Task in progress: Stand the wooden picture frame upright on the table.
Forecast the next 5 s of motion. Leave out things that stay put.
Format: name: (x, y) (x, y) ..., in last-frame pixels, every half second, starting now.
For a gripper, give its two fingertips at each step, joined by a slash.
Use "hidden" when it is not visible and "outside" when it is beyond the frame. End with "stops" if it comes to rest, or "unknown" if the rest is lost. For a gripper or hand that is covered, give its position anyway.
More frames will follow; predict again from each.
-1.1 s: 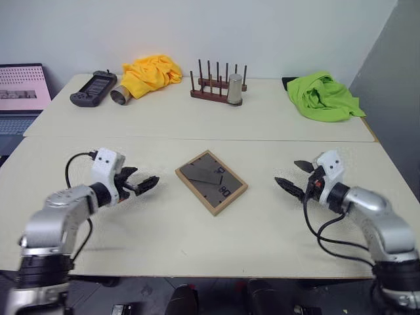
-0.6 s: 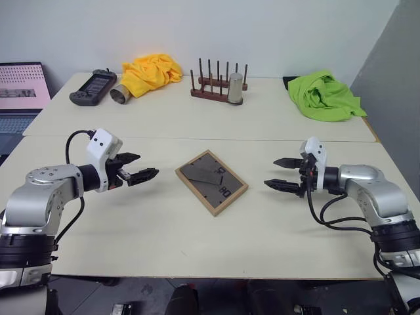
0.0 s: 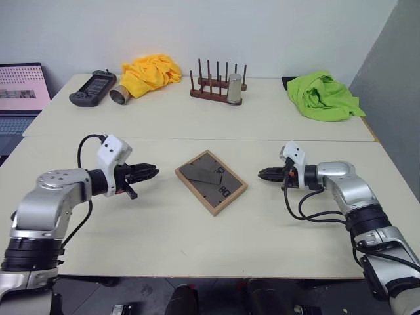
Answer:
wooden picture frame: (211, 182) (213, 184) (215, 187) (215, 188) (215, 187) (213, 185) (212, 181) (217, 170) (220, 158) (219, 162) (219, 167)
left gripper: (156, 167)/(159, 171) (171, 176)/(173, 177) (185, 182)/(187, 183) (184, 191)/(187, 198) (181, 193)/(187, 198) (193, 193)/(199, 192) (202, 196)/(208, 195) (209, 189)/(214, 188) (214, 179)/(219, 176) (211, 179)/(215, 176) (208, 179)/(212, 176)
right gripper: (259, 172)/(258, 175) (254, 181)/(253, 182) (251, 190)/(250, 192) (254, 186)/(254, 188) (246, 188)/(246, 190) (233, 193)/(233, 195) (231, 191)/(231, 193) (236, 170)/(234, 175) (241, 144)/(235, 157) (251, 144)/(244, 164) (261, 144)/(253, 171)

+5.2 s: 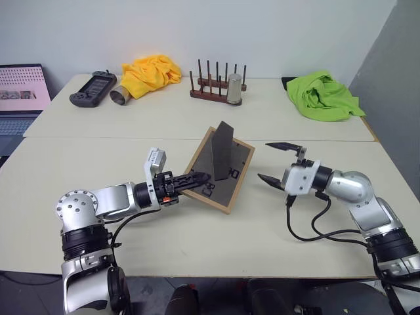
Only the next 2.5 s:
wooden picture frame: (219, 169) (219, 167) (217, 165) (221, 143) (226, 140) (229, 148)
left gripper: (207, 179)/(211, 177) (198, 172)/(202, 166) (185, 164)/(189, 155) (171, 162)/(184, 164) (169, 163)/(188, 174) (171, 162)/(190, 174)
right gripper: (265, 144)/(257, 174) (251, 150)/(249, 172) (244, 151)/(244, 167) (240, 146)/(236, 158) (237, 153)/(230, 161) (238, 161)/(230, 169)

